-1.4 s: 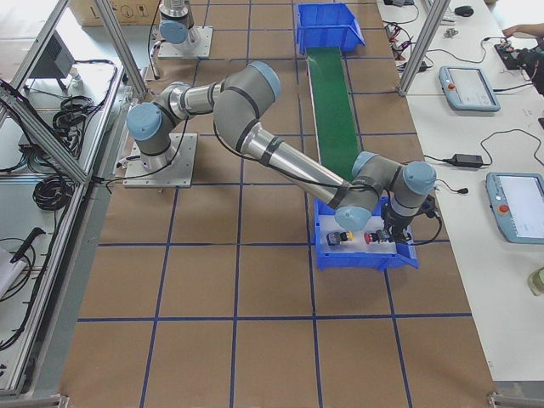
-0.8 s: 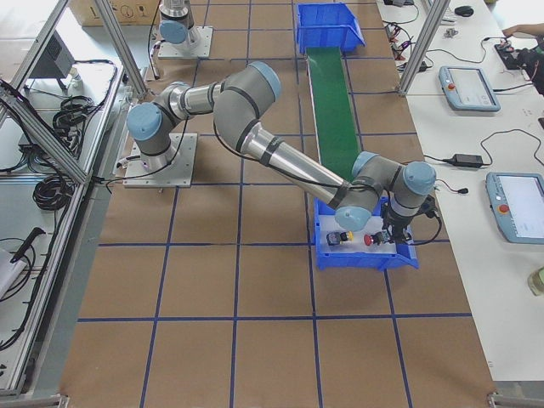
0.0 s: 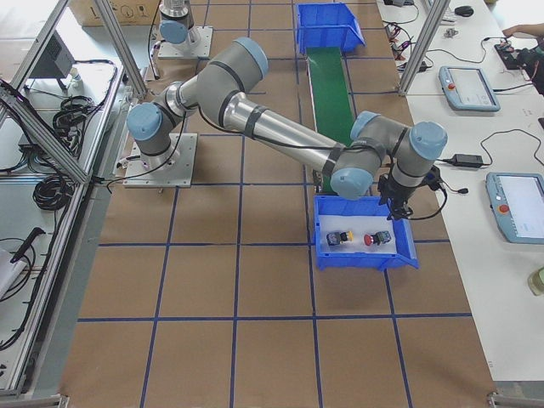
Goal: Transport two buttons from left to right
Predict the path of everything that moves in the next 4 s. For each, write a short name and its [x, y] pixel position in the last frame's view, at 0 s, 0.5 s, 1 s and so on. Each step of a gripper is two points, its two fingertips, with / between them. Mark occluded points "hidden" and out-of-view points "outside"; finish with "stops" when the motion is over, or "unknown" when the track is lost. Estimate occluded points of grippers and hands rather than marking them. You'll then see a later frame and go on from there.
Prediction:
robot's right gripper: [380, 189]/[388, 203] [371, 123]/[380, 139] [364, 69]/[372, 89] [331, 51]/[336, 69] [299, 62]/[303, 80] [288, 65]/[291, 82] [286, 66]/[290, 82] [291, 66]/[295, 83] [292, 67]/[296, 84]

